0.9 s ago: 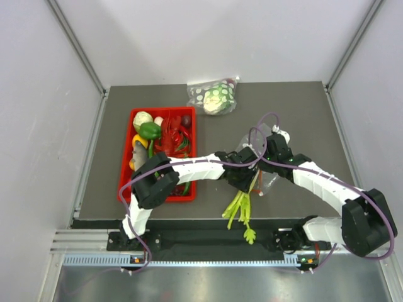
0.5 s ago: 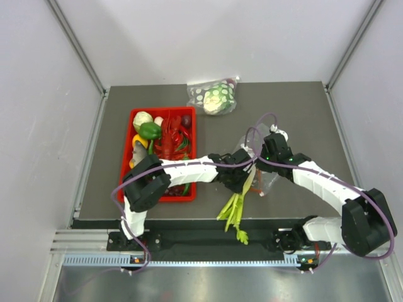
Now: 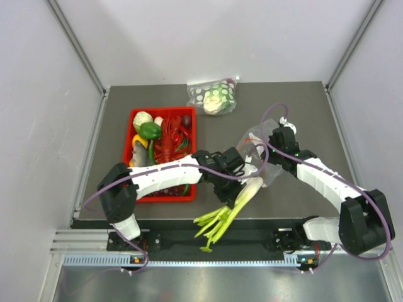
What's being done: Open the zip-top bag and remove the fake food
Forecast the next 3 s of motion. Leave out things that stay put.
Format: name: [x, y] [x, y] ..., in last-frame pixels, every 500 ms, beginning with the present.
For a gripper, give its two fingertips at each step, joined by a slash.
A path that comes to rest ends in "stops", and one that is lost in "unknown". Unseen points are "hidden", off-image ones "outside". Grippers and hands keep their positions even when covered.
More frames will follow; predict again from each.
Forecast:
fake celery stalk: [230, 210] [197, 163] [170, 146] [163, 148] [166, 153] stops
clear zip-top bag with orange zipper: [260, 152] [268, 146] [276, 145] stops
robot's left gripper: [231, 206]/[232, 207] [196, 161]/[196, 161] [167, 138]/[167, 138] [159, 144]/[160, 144] [149, 142]/[169, 146] [146, 129]/[168, 131] [136, 113]/[160, 112]
robot's right gripper: [262, 155]/[262, 155] [271, 146]/[271, 146] [278, 145]/[278, 145] [278, 145]/[278, 145] [269, 143]/[287, 150] [272, 141]/[292, 147] [280, 122]/[303, 126]

